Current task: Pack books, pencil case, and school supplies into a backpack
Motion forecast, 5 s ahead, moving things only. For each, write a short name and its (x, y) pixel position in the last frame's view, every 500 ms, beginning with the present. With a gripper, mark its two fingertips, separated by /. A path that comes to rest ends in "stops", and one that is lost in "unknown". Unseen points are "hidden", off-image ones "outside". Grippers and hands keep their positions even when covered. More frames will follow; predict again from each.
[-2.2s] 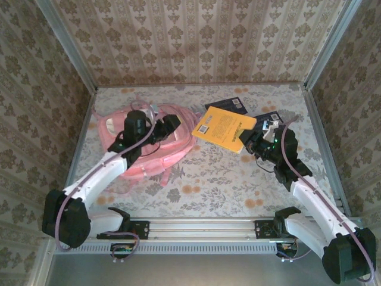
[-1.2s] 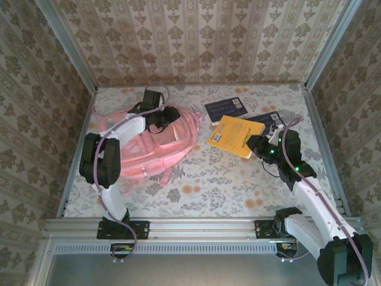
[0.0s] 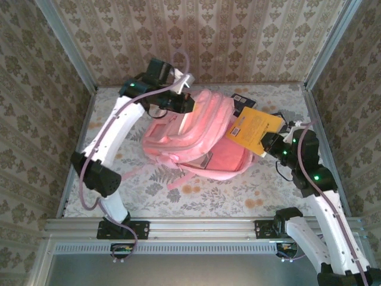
pink backpack: (195, 136) (183, 126) (179, 123) (182, 124) (180, 125) (179, 123) (157, 128) (154, 133) (152, 138) stops
yellow book: (254, 131) (238, 134) (219, 134) (197, 130) (182, 129) (183, 131) (165, 130) hidden hidden hidden hidden
robot's left gripper: (192, 102)/(192, 102) (178, 92)/(178, 91) (179, 88)/(179, 88) (180, 88)/(180, 88) (182, 90)/(183, 90) (170, 92)/(170, 92) (149, 98)/(149, 98) (151, 113)/(161, 110) (157, 116)/(168, 116) (155, 121)/(167, 121) (160, 121)/(171, 122)
robot's right gripper: (263, 136)/(266, 137) (252, 138)/(254, 139) (234, 135)/(236, 136) (214, 130)/(216, 131) (190, 128)/(199, 133) (211, 124)/(230, 128) (236, 137)/(255, 141) (245, 137)/(260, 144) (243, 112)/(255, 120) (247, 100)/(260, 110) (248, 97)/(259, 108)

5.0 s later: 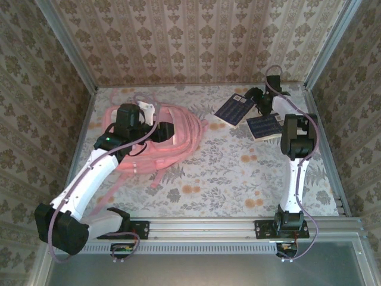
dark blue book: (235, 110) (233, 110) (231, 110) (223, 112) (223, 119) (223, 137) (228, 159) (230, 173) (230, 178) (234, 174) (235, 167)
robot's left gripper: (160, 121)/(171, 122) (160, 122)/(170, 122) (160, 121)/(170, 122) (160, 121)/(170, 122) (160, 122)/(170, 123) (158, 123)/(168, 123) (173, 126)/(185, 128) (209, 151)/(219, 153) (219, 160)/(227, 159) (215, 157)/(223, 155) (217, 156)/(225, 151)
robot's right gripper: (248, 97)/(259, 108) (247, 100)/(250, 103) (245, 101)/(247, 104) (236, 107)/(238, 109) (234, 107)/(234, 108) (234, 131)/(234, 131) (235, 150)/(235, 150) (241, 166)/(244, 167) (235, 166)/(240, 171) (237, 163)/(237, 163) (237, 155)/(237, 156)

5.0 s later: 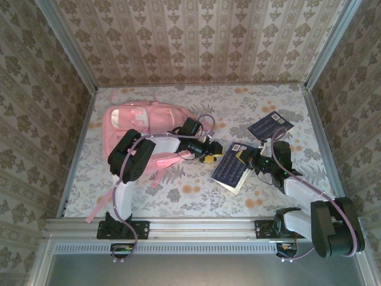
dark blue book: (235, 167) (233, 165) (230, 160) (224, 157) (210, 153) (197, 148) (185, 141) (192, 136) (194, 141) (206, 145) (224, 155)
robot's left gripper: (217, 156)/(225, 151) (225, 150)/(231, 144) (230, 144)/(231, 140) (222, 140)/(222, 139) (204, 120)/(205, 120) (196, 126)/(197, 126) (182, 132)/(184, 133) (192, 136)/(193, 138) (198, 145)/(198, 147) (190, 133)/(201, 154) (173, 111)/(188, 112)
robot's right gripper: (237, 155)/(237, 156) (236, 154)/(236, 154) (236, 153)/(236, 153) (238, 147)/(245, 155) (236, 141)/(246, 146) (229, 133)/(241, 134) (217, 126)/(224, 138) (204, 123)/(208, 141) (202, 131)/(203, 134) (216, 133)/(216, 134) (235, 147)/(237, 147)

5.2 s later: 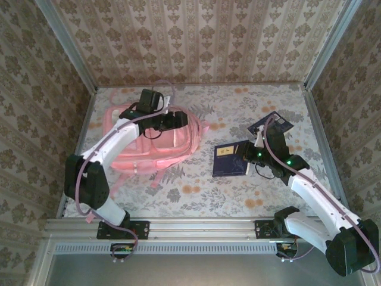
pink backpack: (152, 138) (152, 138) (152, 138) (157, 138) (164, 136) (171, 134) (177, 135) (176, 136) (176, 136) (177, 145) (179, 149)
yellow book: hidden hidden hidden hidden hidden (182, 144) (190, 143) (188, 144) (188, 144) hidden hidden
dark blue book: (231, 159) (232, 160) (230, 159) (230, 160) (239, 153) (224, 143) (196, 137) (180, 145) (180, 146) hidden hidden
robot's left gripper: (172, 120)/(185, 116) (169, 124)/(180, 119) (174, 126)/(182, 122) (182, 125)/(182, 125) (179, 115)/(179, 115) (174, 110)/(174, 110) (176, 108)/(176, 108) (174, 110)/(174, 110) (171, 110)/(171, 110) (184, 122)/(187, 122) (182, 124)/(191, 123)
robot's right gripper: (237, 150)/(238, 150) (239, 152)/(240, 152) (237, 150)/(238, 151) (237, 152)/(239, 152) (246, 143)/(248, 143) (233, 134)/(234, 134) (205, 130)/(206, 131) (181, 130)/(195, 136) (204, 125)/(220, 129) (262, 116)/(277, 127) (277, 129)/(285, 142)

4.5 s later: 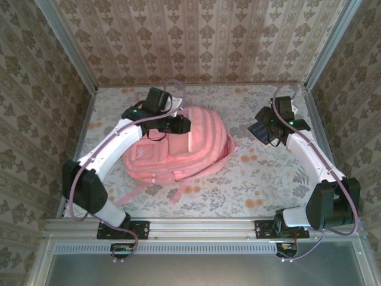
dark blue book: (271, 128) (271, 128) (270, 128) (268, 130) (264, 137) (262, 144) (262, 144) (262, 143) (263, 143) (263, 146) (260, 149)
robot's left gripper: (184, 122)/(188, 122) (182, 124)/(191, 123) (183, 120)/(191, 119) (183, 120)/(191, 119) (191, 122)/(201, 121) (223, 120)/(234, 118) (232, 129)/(242, 124) (242, 134)/(250, 128) (244, 136)/(249, 131) (246, 135)/(247, 134) (246, 135)/(246, 135)
robot's right gripper: (263, 116)/(277, 127) (277, 129)/(285, 142) (272, 126)/(277, 136) (268, 129)/(270, 131) (265, 138)/(265, 138) (261, 141)/(261, 141) (263, 134)/(263, 134) (259, 140)/(260, 141) (259, 138)/(259, 139) (259, 143)/(259, 143) (257, 146)/(260, 155)

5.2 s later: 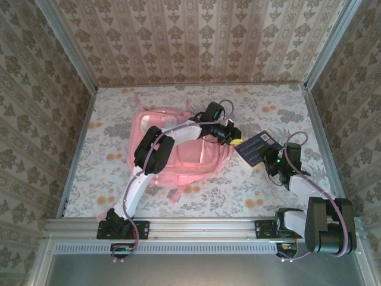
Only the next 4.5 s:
pink backpack: (179, 149) (179, 149) (178, 148) (178, 148) (176, 149) (174, 149) (169, 149) stops
dark blue book: (259, 150) (259, 151) (260, 153) (260, 154) (259, 152) (256, 150) (257, 150) (253, 146) (249, 141) (247, 138)
robot's left gripper: (244, 137)/(245, 136) (239, 133)/(247, 130) (241, 133)/(249, 131) (244, 139)/(252, 138) (245, 143)/(253, 142) (246, 145)/(254, 144) (225, 132)/(235, 129) (218, 133)/(228, 129) (227, 136)/(237, 129) (234, 136)/(241, 128)
robot's right gripper: (259, 151)/(263, 160) (260, 155)/(264, 163) (262, 158)/(267, 167) (265, 158)/(272, 169) (263, 161)/(267, 167) (263, 156)/(263, 156) (265, 150)/(265, 150) (262, 144)/(262, 144) (258, 137)/(259, 137) (257, 133)/(257, 134)

